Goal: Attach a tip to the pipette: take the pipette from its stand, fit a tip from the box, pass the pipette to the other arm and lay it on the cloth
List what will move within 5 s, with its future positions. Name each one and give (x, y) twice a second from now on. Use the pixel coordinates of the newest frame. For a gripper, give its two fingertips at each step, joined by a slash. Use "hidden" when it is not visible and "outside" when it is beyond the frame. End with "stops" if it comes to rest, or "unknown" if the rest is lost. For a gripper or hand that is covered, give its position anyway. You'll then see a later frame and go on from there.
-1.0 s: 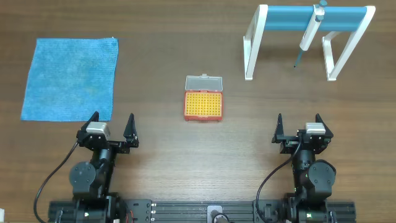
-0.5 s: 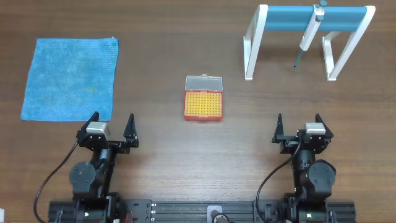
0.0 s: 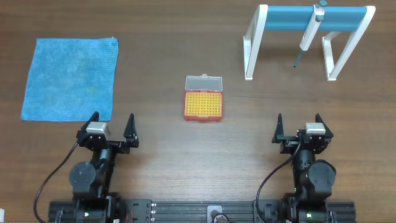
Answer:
white and blue pipette: (311, 31) (311, 32) (312, 31) (312, 30) (295, 39) (252, 64) (217, 78) (202, 82) (200, 83) (201, 80) (200, 74)
robot's right gripper: (281, 115)/(315, 115) (290, 36)/(322, 38) (289, 29)/(321, 28) (304, 29)/(309, 29) (307, 25)/(311, 25) (257, 52)/(262, 49) (201, 77)/(204, 74) (191, 83)/(194, 80) (190, 83)/(193, 80) (189, 83)/(192, 80) (191, 75)/(194, 72)

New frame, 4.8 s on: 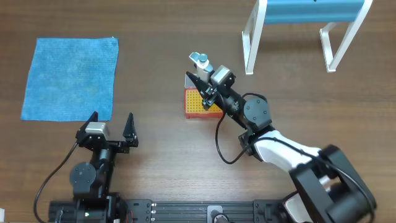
white and blue pipette: (203, 74) (197, 73) (191, 82) (193, 84) (97, 65) (61, 59) (71, 71) (70, 71) stops
yellow pipette tip: hidden (196, 131) (198, 141) (200, 146) (119, 119) hidden hidden hidden hidden (62, 114) (62, 114)
robot's left gripper: (96, 110)/(129, 111) (97, 109)/(130, 111) (157, 70)/(154, 79) (200, 74)/(200, 75) (80, 70)/(84, 67) (60, 45)/(65, 46) (70, 59)/(75, 59) (32, 8)/(70, 3) (82, 108)/(111, 106) (85, 114)/(114, 108) (84, 114)/(113, 108)
robot's right gripper: (190, 70)/(193, 67) (180, 82)/(183, 80) (175, 97)/(177, 95) (175, 98)/(177, 95) (252, 90)/(276, 96) (247, 104)/(270, 117) (247, 100)/(270, 113) (256, 87)/(281, 99) (276, 129)/(312, 125) (276, 150)/(309, 145) (280, 113)/(314, 114)

